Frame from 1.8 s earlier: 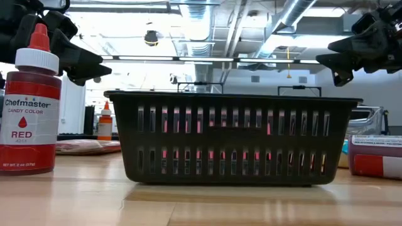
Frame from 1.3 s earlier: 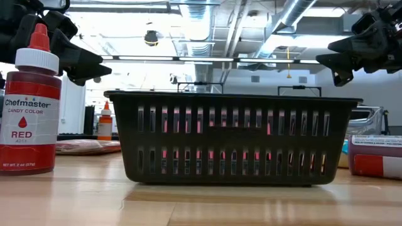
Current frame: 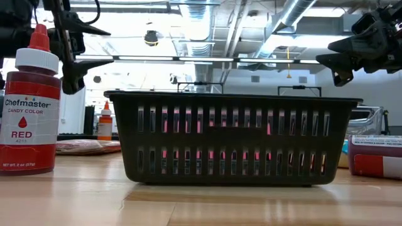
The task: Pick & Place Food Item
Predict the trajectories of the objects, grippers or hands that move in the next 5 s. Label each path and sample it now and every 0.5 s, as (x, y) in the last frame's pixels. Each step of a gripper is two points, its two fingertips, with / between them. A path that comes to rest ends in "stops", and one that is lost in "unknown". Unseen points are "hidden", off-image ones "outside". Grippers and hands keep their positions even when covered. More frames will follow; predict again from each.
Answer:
robot's left gripper: (114, 62)/(112, 37) (116, 75)/(119, 55) (124, 57)/(123, 37) (129, 19)/(139, 8) (110, 50)/(121, 48) (102, 69)/(117, 64) (93, 82)/(113, 80) (97, 98)/(116, 100) (98, 105)/(116, 107) (97, 109)/(114, 112) (99, 111)/(113, 113)
robot's right gripper: (327, 50)/(316, 61) (327, 33)/(316, 47) outside outside outside outside outside outside outside outside outside

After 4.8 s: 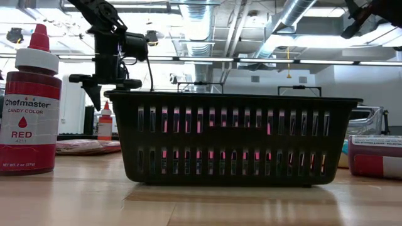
orange food coloring bottle: (105, 123) (105, 123) (106, 123) (109, 123) (112, 123) (139, 96) (190, 50) (208, 32) (213, 16) (215, 14) (219, 16)
robot's left gripper: (99, 110)/(114, 111) (95, 121)/(107, 122) (104, 115)/(118, 115) (103, 114)/(117, 114) (106, 114)/(114, 114) (137, 95)/(143, 92) (182, 44)/(185, 36) (197, 29)/(200, 21) (201, 16)/(204, 7) (203, 13)/(205, 3) (203, 12)/(206, 2)
robot's right gripper: outside outside outside outside outside outside outside outside outside/(230, 9) (210, 16)/(214, 21) (211, 17)/(215, 22)

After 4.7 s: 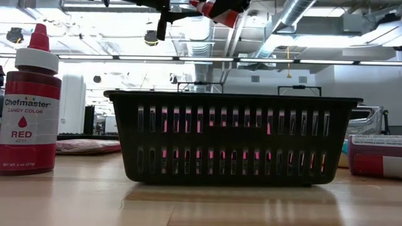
orange food coloring bottle: (215, 13) (221, 18) (226, 22) (264, 50) (310, 84) hidden hidden hidden hidden hidden hidden
robot's left gripper: (203, 12)/(206, 2) (203, 11)/(206, 2) (193, 1)/outside (162, 14)/outside (159, 35)/(165, 22) (160, 35)/(166, 21) (161, 30)/(167, 15) (185, 55)/(192, 43) (202, 86)/(210, 81) (209, 116)/(219, 113) (209, 131)/(221, 130)
robot's right gripper: (210, 17)/(214, 22) (212, 18)/(214, 21) (219, 25)/(220, 27) (283, 51)/(287, 52) (315, 96)/(322, 96) (318, 114)/(325, 113) (312, 114)/(325, 113) (308, 92)/(320, 94) (304, 62)/(315, 69) (302, 56)/(312, 63) (302, 55)/(312, 63)

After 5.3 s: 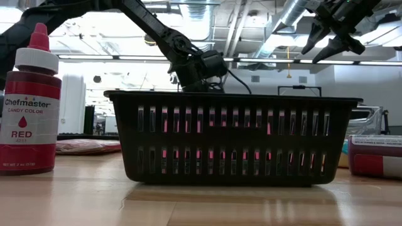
robot's left gripper: (205, 138)/(216, 138) (204, 137)/(207, 136) (211, 101)/(211, 101) (199, 127)/(207, 125) (189, 138)/(196, 138) (199, 131)/(202, 132) (204, 128)/(205, 131) (206, 136)/(207, 139) (203, 137)/(203, 139) (179, 137)/(178, 138) (169, 115)/(167, 116)
robot's right gripper: (302, 55)/(312, 63) (302, 55)/(312, 63) (295, 47)/(304, 56) (294, 45)/(303, 54) (295, 45)/(304, 55) (295, 44)/(304, 54) (296, 43)/(304, 53) (296, 42)/(304, 53) (296, 42)/(304, 53) (295, 41)/(303, 52) (295, 39)/(303, 50)

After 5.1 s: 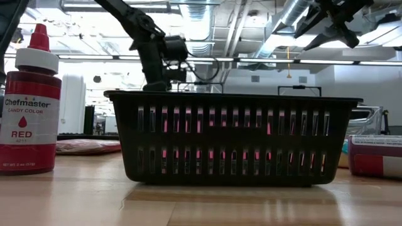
red food coloring bottle: hidden hidden hidden hidden hidden (213, 36) (228, 19) (243, 2) hidden (249, 0) (251, 0)
robot's left gripper: (168, 117)/(166, 119) (180, 130)/(175, 134) (180, 138)/(177, 142) (179, 139)/(177, 142) (187, 123)/(187, 124) (216, 29)/(218, 22) (220, 19)/(221, 11) (236, 5)/outside outside outside outside
robot's right gripper: (294, 39)/(303, 50) (295, 39)/(304, 50) (295, 39)/(304, 50) (295, 39)/(304, 50) (291, 39)/(299, 50) (274, 1)/(279, 13) (272, 7)/(279, 10) outside/(270, 4) outside/(262, 0) outside outside/(260, 2)

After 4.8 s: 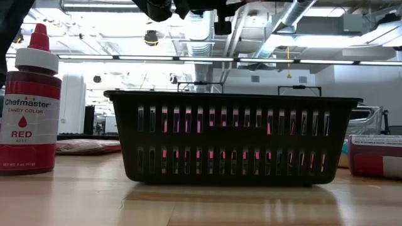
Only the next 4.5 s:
red food coloring bottle: (251, 0) (251, 0) (252, 0) (259, 6) (289, 34) (319, 63) (332, 95) hidden hidden hidden
robot's left gripper: outside outside outside (245, 4)/outside outside (173, 9)/outside (176, 10)/outside (178, 6)/outside (179, 4)/outside (180, 14)/(182, 1)
robot's right gripper: outside/(260, 1) outside/(260, 2) outside/(259, 1) outside (282, 14)/(289, 17) (324, 65)/(333, 66) (324, 98)/(335, 97) (323, 120)/(334, 118) (321, 121)/(339, 118) (307, 84)/(326, 91)

